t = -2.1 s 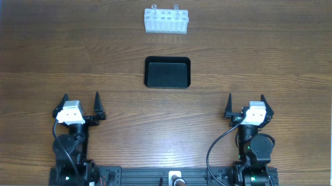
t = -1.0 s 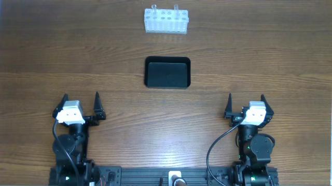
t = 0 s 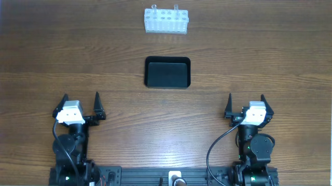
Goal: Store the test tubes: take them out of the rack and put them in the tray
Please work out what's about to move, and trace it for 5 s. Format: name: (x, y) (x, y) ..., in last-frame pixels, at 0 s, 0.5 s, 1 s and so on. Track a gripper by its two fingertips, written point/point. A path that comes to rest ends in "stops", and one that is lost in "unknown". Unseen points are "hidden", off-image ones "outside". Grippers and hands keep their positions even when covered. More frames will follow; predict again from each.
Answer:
robot's left gripper: (68, 95)/(97, 92) (68, 94)/(96, 92) (50, 77)/(84, 75) (69, 39)/(104, 42) (107, 26)/(134, 21) (133, 9)/(160, 8) (142, 2)/(167, 3) (145, 7)/(168, 10) (148, 10)/(165, 11) (153, 10)/(161, 11) (156, 11)/(159, 11)

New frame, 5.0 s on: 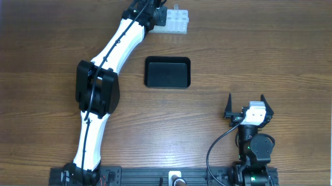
clear test tube: (155, 18) (155, 18) (156, 18) (155, 13) (153, 14) (152, 39) (151, 68) (152, 74) (153, 75) stops
robot's left gripper: (156, 11)/(159, 11) (156, 11)/(159, 11) (157, 11)/(160, 11) (155, 2)/(158, 2) outside (148, 38)/(150, 37) (152, 59)/(154, 59) (153, 64)/(155, 64) (155, 64)/(157, 64) stops

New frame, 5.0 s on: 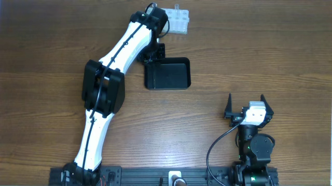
clear test tube: hidden hidden (156, 14) (156, 14) hidden hidden hidden hidden hidden (150, 27) (153, 51)
robot's left gripper: (153, 64)/(158, 64) (151, 22)/(163, 22) outside outside (149, 1)/(166, 1) (150, 4)/(166, 4) (157, 4)/(160, 4) (157, 4)/(160, 4) outside (148, 6)/(151, 6) (153, 40)/(155, 40)

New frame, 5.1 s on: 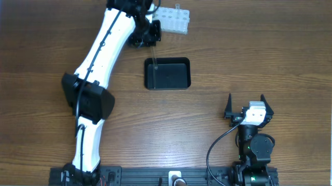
clear test tube: (154, 57) (158, 70) (159, 73) (160, 75) stops
robot's left gripper: (154, 45)/(156, 45) (160, 60)/(162, 60) (160, 63)/(162, 63) (160, 64)/(164, 63) (159, 64)/(164, 64) (137, 32)/(164, 30) (117, 25)/(147, 21) (93, 59)/(121, 53) (72, 66)/(97, 57) (60, 83)/(83, 75) (67, 95)/(89, 88)

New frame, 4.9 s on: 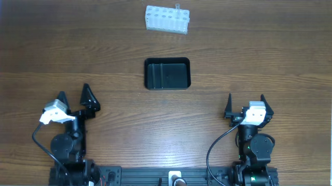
robot's left gripper: (64, 92)/(86, 84) (66, 97)/(91, 91) stops
robot's right gripper: (231, 94)/(261, 95) (231, 94)/(261, 95) (231, 94)/(261, 95) (231, 94)/(261, 95) (231, 94)/(261, 95) (225, 95)/(255, 92) (264, 96)/(304, 103) (255, 85)/(295, 88) (245, 72)/(277, 82) (229, 41)/(262, 46) (197, 17)/(227, 17)

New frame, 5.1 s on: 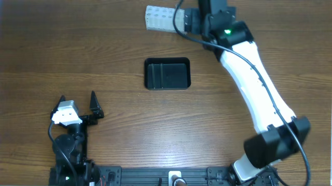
robot's right gripper: (190, 13)/(220, 12) (172, 0)/outside (172, 6)/(192, 6) (172, 8)/(191, 10) (172, 13)/(190, 14) (176, 13)/(186, 14) (177, 14)/(184, 14) (177, 14)/(181, 14) (176, 14)/(179, 14) (175, 14)/(177, 14) (170, 10)/(171, 10)

